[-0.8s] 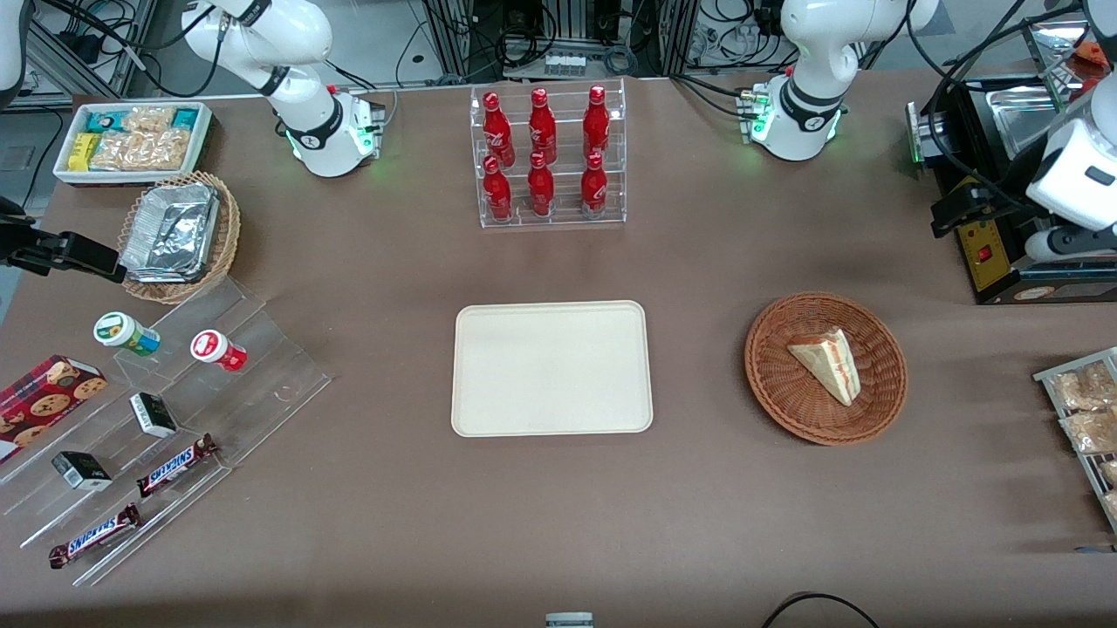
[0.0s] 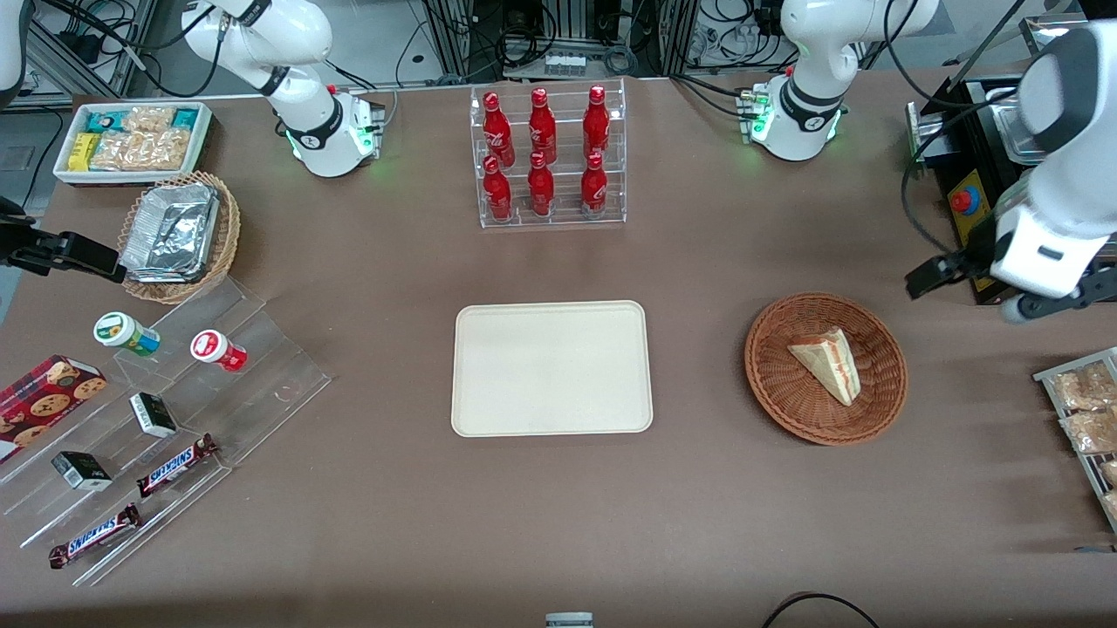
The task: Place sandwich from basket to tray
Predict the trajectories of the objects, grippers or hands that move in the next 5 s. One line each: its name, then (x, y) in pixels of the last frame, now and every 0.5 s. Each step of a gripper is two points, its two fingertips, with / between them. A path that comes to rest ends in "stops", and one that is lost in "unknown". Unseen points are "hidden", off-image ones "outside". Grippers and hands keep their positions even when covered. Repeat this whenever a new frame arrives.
triangular sandwich: (829, 363) (829, 363) (829, 363) (829, 363) (831, 364) (829, 366) (758, 365) (665, 367) (611, 370) (596, 371) (597, 370)
gripper: (914, 291)/(973, 273) (853, 338)/(897, 309) (813, 357)/(851, 331) (812, 356)/(845, 333) (824, 349)/(835, 341) (831, 348)/(837, 344) (761, 337)/(769, 335) (652, 328)/(660, 328) (601, 340)/(608, 340) (597, 347)/(604, 347) (584, 346)/(614, 346)

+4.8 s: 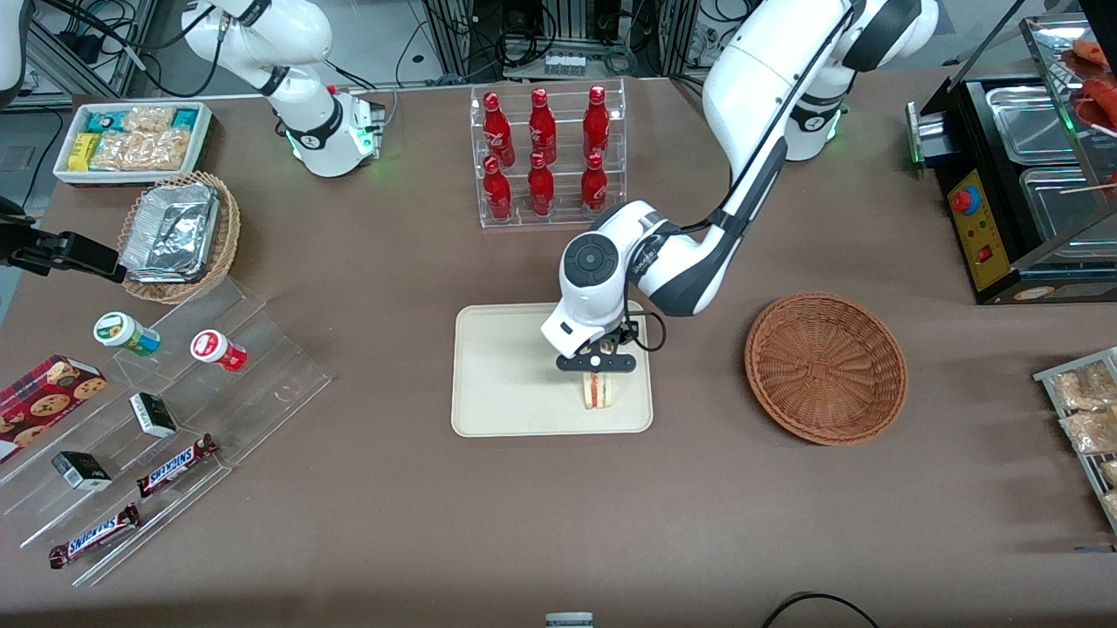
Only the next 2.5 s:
gripper: (591, 347)/(608, 347) (574, 347)/(621, 346) (592, 360)/(642, 356) (668, 380)/(722, 370) (787, 380)/(845, 376) (881, 333)/(943, 332)

